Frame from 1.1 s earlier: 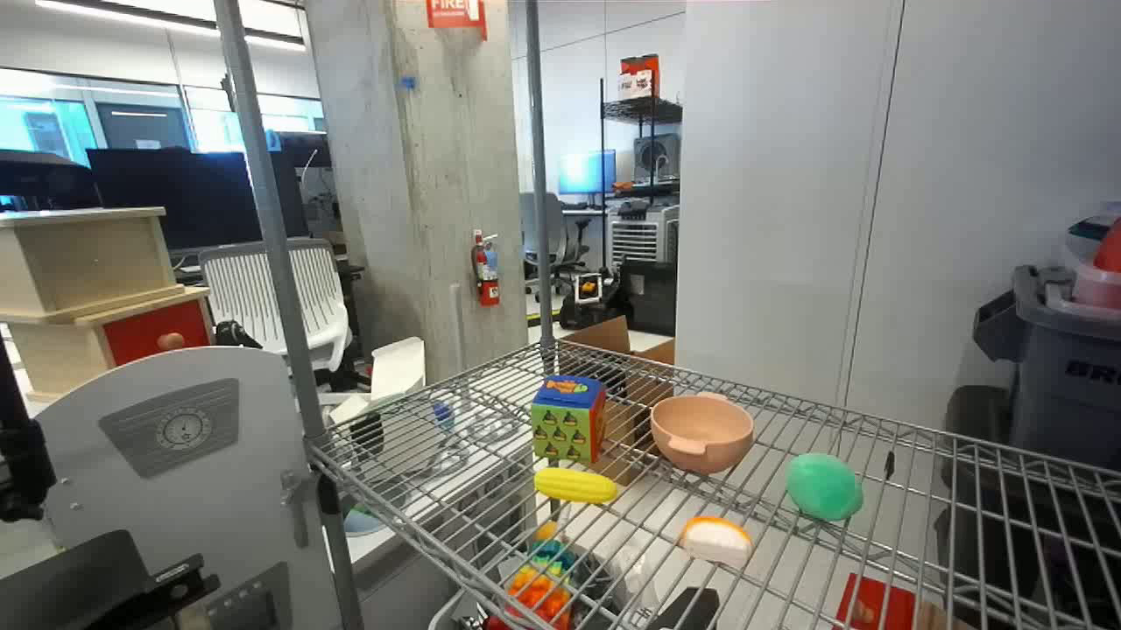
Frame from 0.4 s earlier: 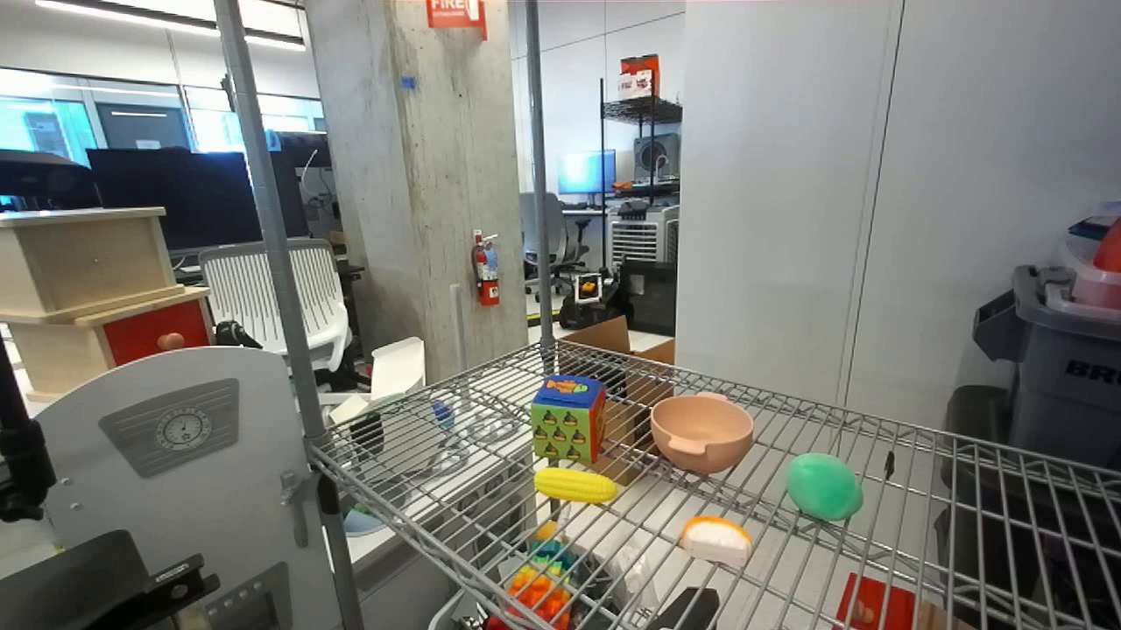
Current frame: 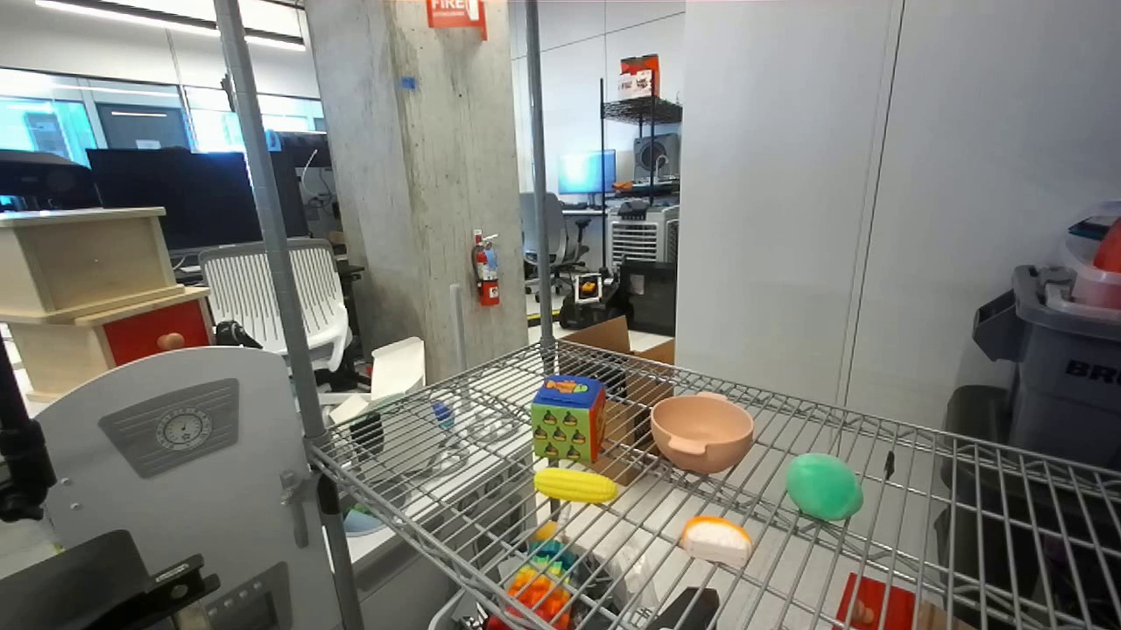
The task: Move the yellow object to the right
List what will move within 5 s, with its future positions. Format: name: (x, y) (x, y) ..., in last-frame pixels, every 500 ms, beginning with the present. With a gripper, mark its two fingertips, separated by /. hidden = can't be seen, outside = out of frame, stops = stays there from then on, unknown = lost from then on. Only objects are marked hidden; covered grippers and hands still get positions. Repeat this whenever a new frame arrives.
yellow toy corn: (576, 485) (576, 485) (576, 485) (576, 485) (576, 485) (575, 484) (567, 480) (567, 479) (567, 479) (583, 468) (631, 430)
gripper: outside outside (309, 107)/(310, 88) (528, 323)/(515, 277) (602, 475)/(601, 420) (577, 519)/(589, 475) (586, 493)/(592, 453) (602, 498)/(605, 458) (576, 501)/(583, 468) (594, 486)/(597, 472) (643, 446)/(644, 433)

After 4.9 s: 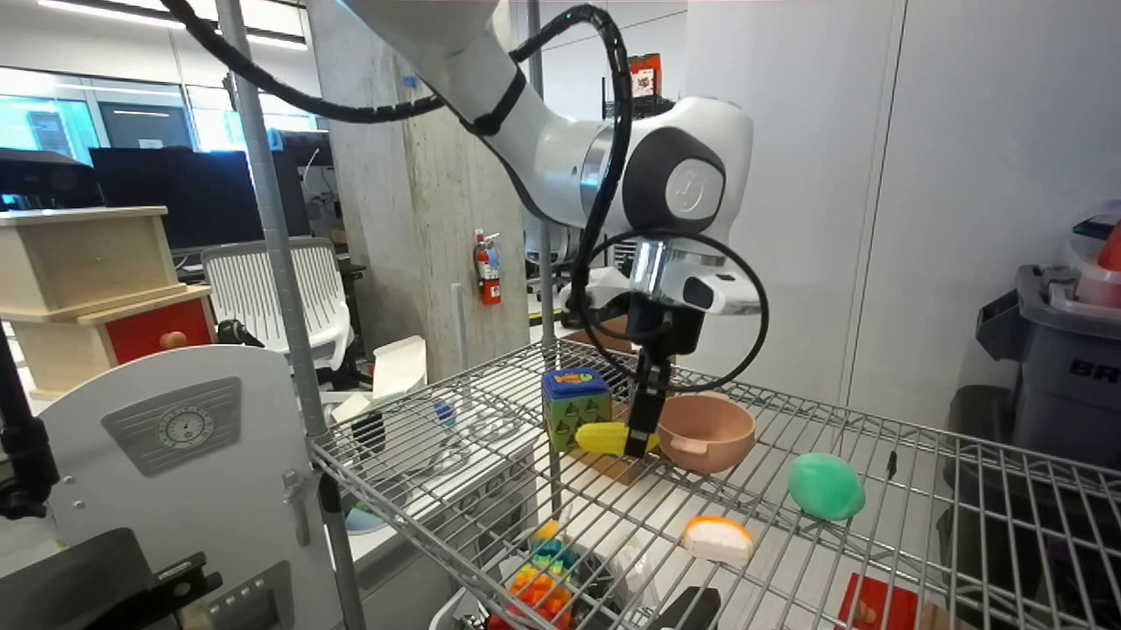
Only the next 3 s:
yellow toy corn: (617, 439) (732, 381) (911, 427) (855, 527) (821, 541) (839, 569) (839, 569)
gripper: (632, 457)/(633, 444) (753, 392)/(752, 378) (943, 453)/(937, 433) (880, 559)/(882, 539) (834, 569)/(842, 551) (826, 575)/(844, 544) (812, 514)/(835, 474)

